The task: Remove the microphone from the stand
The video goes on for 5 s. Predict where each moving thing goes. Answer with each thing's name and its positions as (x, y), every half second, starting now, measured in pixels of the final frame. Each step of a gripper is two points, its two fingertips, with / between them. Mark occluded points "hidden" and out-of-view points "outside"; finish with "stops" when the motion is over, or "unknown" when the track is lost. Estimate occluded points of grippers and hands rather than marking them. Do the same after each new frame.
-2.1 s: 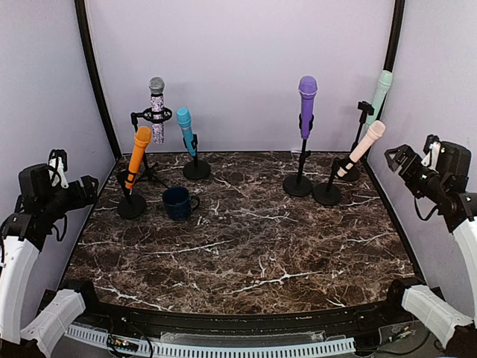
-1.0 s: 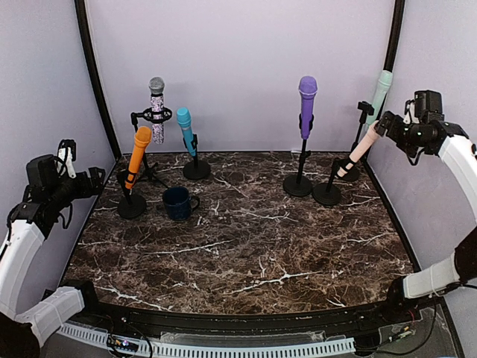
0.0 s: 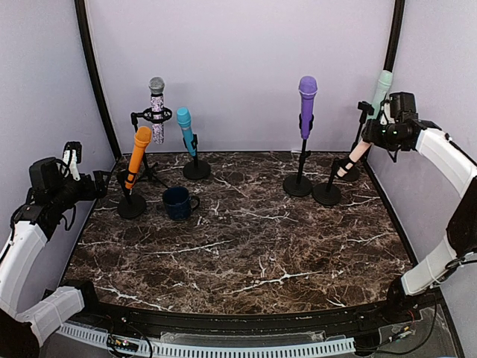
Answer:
pale pink microphone: (362, 148) (362, 150) (327, 166) (292, 183) (241, 194) (246, 198) stops
short black microphone stand: (330, 185) (331, 187) (299, 213) (267, 238) (226, 250) (226, 254) stops
left gripper: (110, 174)/(106, 191) (111, 175)/(107, 192) (133, 182)/(136, 200) (156, 189)/(165, 208) (186, 208)/(197, 228) (180, 216)/(195, 233) (189, 224)/(207, 240) (212, 222)/(232, 238) (216, 223)/(231, 236) (221, 229)/(229, 239) (222, 232)/(229, 241)
right gripper: (365, 126)/(363, 138) (367, 128)/(365, 140) (333, 143)/(327, 154) (298, 157)/(289, 168) (242, 177)/(234, 184) (239, 174)/(229, 182) (269, 169)/(259, 175) (290, 172)/(284, 175) (287, 175)/(281, 178) (283, 176)/(277, 181) (277, 177)/(272, 182)

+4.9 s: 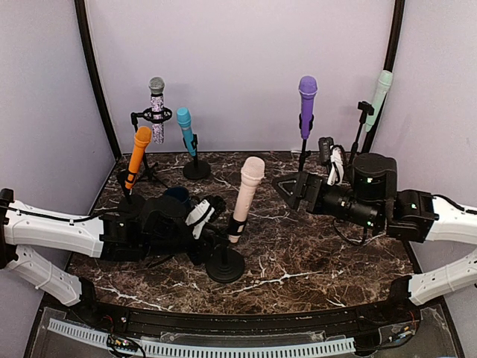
pale pink microphone: (246, 198) (246, 198) (247, 198) (249, 200) (251, 202) (252, 202) (254, 204) (256, 205) (259, 204) (261, 204) (264, 206)
left gripper: (222, 233)/(229, 242) (224, 231)/(231, 240) (225, 228)/(233, 237) (226, 227)/(234, 235) (227, 228)/(234, 236) (227, 228)/(234, 236) (228, 230)/(236, 237) (230, 232)/(238, 240) stops
right gripper: (278, 177)/(272, 182) (275, 177)/(269, 181) (271, 176)/(265, 181) (264, 170)/(254, 176) (252, 167)/(239, 174) (255, 169)/(243, 176) (259, 171)/(248, 178) (262, 174)/(249, 180) (265, 170)/(253, 178) (268, 169)/(256, 177) (272, 173)/(260, 180)

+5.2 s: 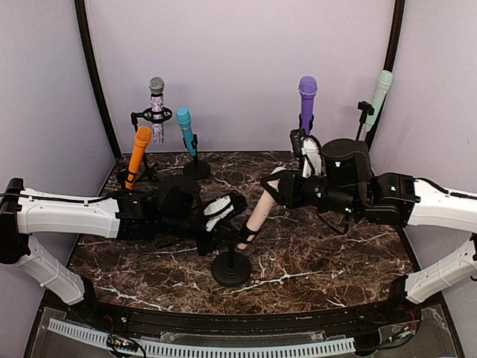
pale pink microphone: (265, 207) (266, 206) (266, 202) (268, 199) (270, 200) (272, 201) (278, 189) (299, 173) (329, 200) (345, 233) (351, 253)
short black microphone stand: (233, 259) (233, 258) (236, 257) (237, 254) (239, 256) (241, 258) (241, 257) (240, 255) (222, 252) (204, 250) (197, 249)
left gripper: (233, 233)/(241, 240) (234, 232)/(241, 239) (236, 231)/(243, 238) (237, 229)/(244, 236) (239, 231)/(246, 239) (241, 233)/(248, 241) (242, 232)/(249, 240) (240, 231)/(247, 239) (220, 227)/(226, 234) (202, 221)/(207, 229) (196, 217)/(200, 226)
right gripper: (274, 175)/(261, 181) (275, 173)/(262, 180) (274, 166)/(262, 175) (276, 164)/(264, 173) (277, 167)/(264, 175) (279, 170)/(265, 177) (289, 154)/(275, 161) (316, 130)/(303, 137) (343, 165)/(329, 167) (355, 203)/(341, 203) (359, 224)/(344, 224)

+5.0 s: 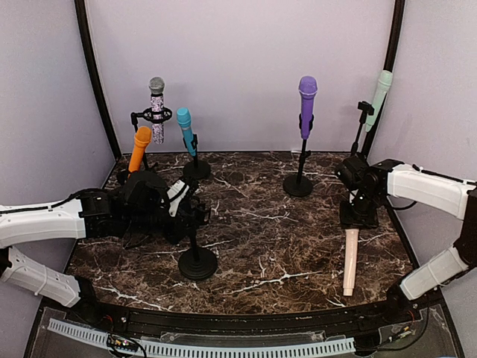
short black microphone stand: (197, 249) (197, 248) (198, 248) (204, 236) (213, 214) (213, 202) stops
left gripper: (195, 217)/(200, 225) (197, 215)/(202, 223) (197, 214)/(202, 222) (203, 203)/(208, 211) (212, 184)/(216, 192) (215, 175)/(218, 183) (210, 170)/(214, 179) (198, 159)/(202, 164) (182, 161)/(195, 173) (177, 160)/(194, 175) (177, 161)/(194, 176)
right gripper: (359, 226)/(344, 226) (361, 232)/(335, 227) (348, 210)/(334, 216) (341, 194)/(335, 206) (342, 192)/(335, 200) (339, 195)/(332, 201) (335, 189)/(328, 194) (327, 160)/(320, 164) (307, 138)/(303, 148) (304, 127)/(294, 132) (308, 122)/(295, 122)

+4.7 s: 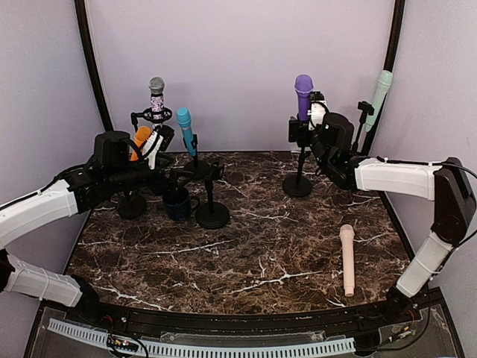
purple microphone: (303, 104) (306, 103) (309, 104) (299, 108) (287, 113) (274, 122) (269, 129) (270, 131) (270, 131) (270, 130) (274, 128)
tall black microphone stand: (299, 168) (300, 168) (301, 171) (297, 183) (288, 197) (272, 208) stops
left gripper: (177, 160)/(194, 175) (177, 161)/(194, 176) (177, 161)/(194, 176) (177, 161)/(194, 176) (177, 161)/(193, 176) (175, 160)/(192, 175) (174, 160)/(192, 174) (175, 159)/(192, 173) (182, 156)/(199, 169) (230, 153)/(237, 159) (259, 146)/(261, 156)
right gripper: (305, 124)/(291, 125) (309, 120)/(296, 121) (312, 119)/(300, 119) (305, 127)/(291, 127) (295, 135)/(277, 135) (285, 142)/(261, 142) (288, 155)/(252, 157) (306, 175)/(243, 183) (322, 175)/(283, 175) (332, 190)/(319, 190) (324, 203)/(314, 210)

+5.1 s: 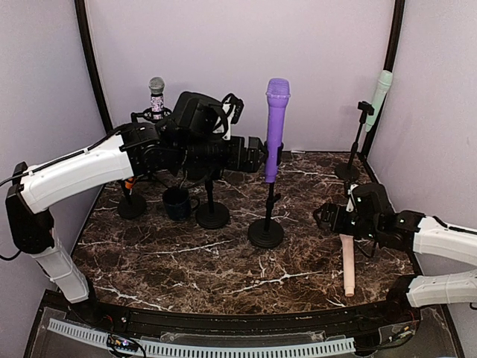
purple microphone: (275, 128) (284, 122) (273, 128) (272, 134) (276, 138) (270, 134) (266, 142) (260, 145) (260, 149) (255, 152) (248, 155)
tall black microphone stand: (269, 207) (272, 204) (268, 207) (268, 209) (269, 213) (268, 212) (268, 216) (271, 222) (268, 230) (265, 235) (265, 237)
left gripper: (265, 145)/(267, 156) (273, 142)/(273, 155) (265, 148)/(266, 159) (277, 155)/(282, 164) (280, 161)/(287, 168) (272, 161)/(282, 167) (267, 166)/(279, 174) (256, 165)/(269, 183) (253, 168)/(267, 188) (248, 171)/(261, 192) (243, 174)/(258, 196)
right gripper: (322, 206)/(313, 214) (319, 209)/(310, 217) (312, 205)/(302, 213) (314, 200)/(303, 207) (317, 203)/(306, 209) (319, 205)/(309, 211) (317, 207)/(307, 213) (307, 216)/(299, 220) (303, 221)/(296, 225) (292, 226)/(285, 231) (283, 227)/(276, 232)

